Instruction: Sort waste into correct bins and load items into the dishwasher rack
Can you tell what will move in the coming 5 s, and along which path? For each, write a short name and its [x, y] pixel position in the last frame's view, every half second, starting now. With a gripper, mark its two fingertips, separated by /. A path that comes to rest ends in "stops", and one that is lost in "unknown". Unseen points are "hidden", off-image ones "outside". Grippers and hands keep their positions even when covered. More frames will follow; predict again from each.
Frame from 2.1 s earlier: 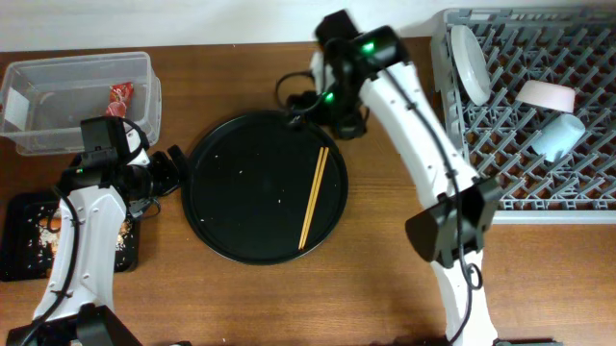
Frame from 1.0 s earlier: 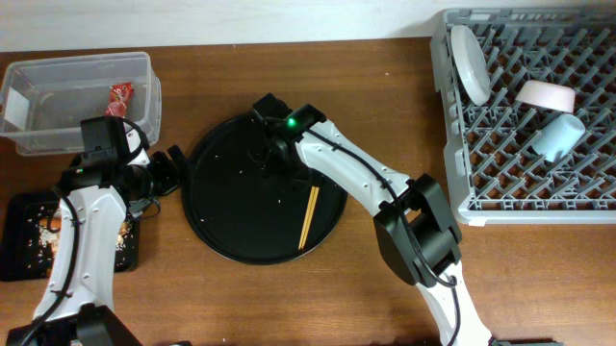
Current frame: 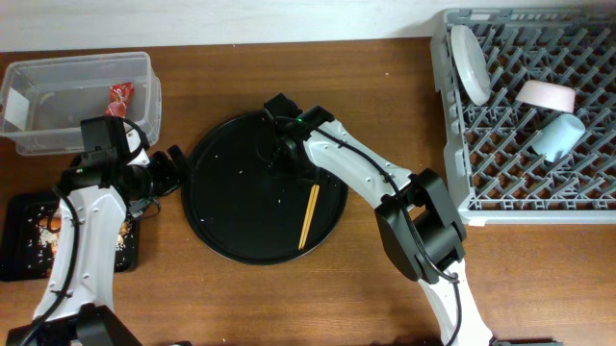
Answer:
wooden chopstick: [311, 198] [307, 197] [303, 197] [305, 191] [327, 167] [348, 142] [492, 81] [486, 83] [503, 90] [496, 113] [496, 129]
right gripper: [291, 174]/[318, 181] [294, 176]/[315, 181] [298, 177]/[311, 181] [304, 174]/[313, 176] [325, 148]/[334, 150] [346, 123]/[355, 124] [491, 63]/[500, 65] [481, 65]/[490, 65] [500, 71]/[508, 72] [485, 78]/[504, 84] [419, 87]/[454, 94]

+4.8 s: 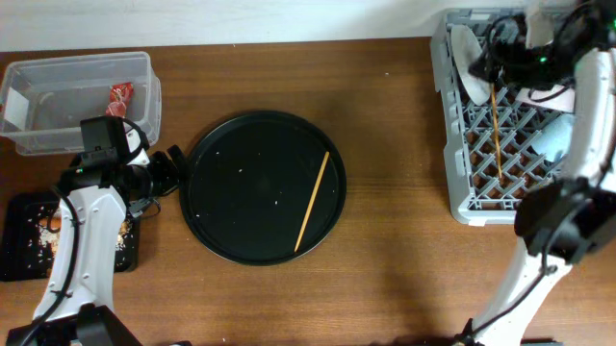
wooden chopstick: [312, 202] [312, 202] [312, 202] [312, 202] [312, 202] [312, 202] [314, 201] [320, 200] [368, 165] [439, 134] [496, 111]
right gripper: [472, 70]/[506, 85] [339, 112]/[376, 108] [302, 166]/[340, 169] [290, 199]/[326, 208] [295, 199]/[321, 206] [303, 199]/[317, 204] [309, 200]/[318, 203] [314, 201]/[322, 204] [364, 156]/[373, 158] [436, 115]/[444, 117] [489, 89]/[499, 91]

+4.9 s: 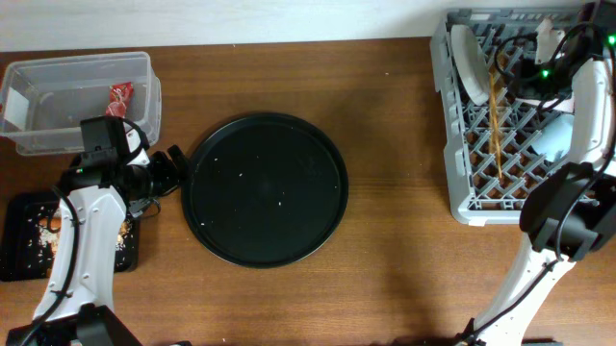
wooden chopstick: [496, 110] [495, 116] [494, 122] stops
right gripper: [493, 83]/[501, 85] [475, 115]/[490, 118] [458, 148]/[479, 152] [433, 214]/[462, 223] [425, 222]/[460, 229] [406, 229]/[443, 218] [383, 239]/[422, 206] [398, 226]/[448, 203] [425, 211]/[480, 204] [430, 209]/[487, 205] [430, 209]/[487, 205]

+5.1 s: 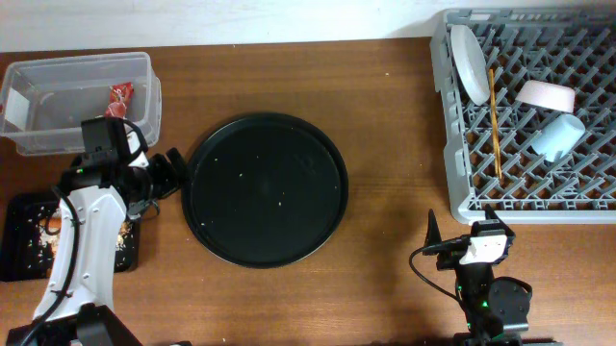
left gripper: [190, 176]/[180, 185] [204, 231]/[164, 200] [214, 228]/[161, 218] [217, 226]/[156, 228] [208, 225]/[149, 227] [203, 225]/[144, 226] stops

